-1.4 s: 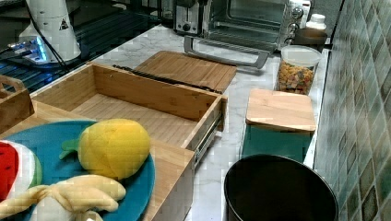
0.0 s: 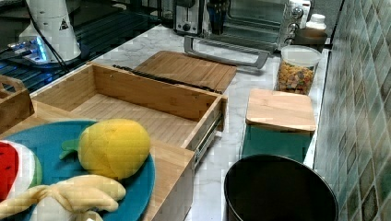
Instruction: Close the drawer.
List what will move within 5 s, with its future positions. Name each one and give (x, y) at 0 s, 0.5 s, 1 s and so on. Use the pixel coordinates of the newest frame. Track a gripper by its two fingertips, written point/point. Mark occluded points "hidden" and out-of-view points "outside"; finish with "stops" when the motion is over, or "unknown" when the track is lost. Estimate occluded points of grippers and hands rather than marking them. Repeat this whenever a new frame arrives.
wooden drawer with black handle: (136, 110) (136, 110) (136, 110) (136, 110) (133, 112) (130, 114) (115, 126) (83, 152) (75, 159) (73, 160) (71, 161)
black robot gripper: (215, 34)/(219, 34) (197, 50)/(202, 51) (184, 65)/(188, 66) (176, 75)/(180, 76) (172, 81)/(177, 82) (170, 86)/(174, 87) (159, 97)/(163, 98) (134, 119)/(139, 120) (127, 124)/(133, 125) (124, 125)/(130, 126) (123, 126)/(129, 127)

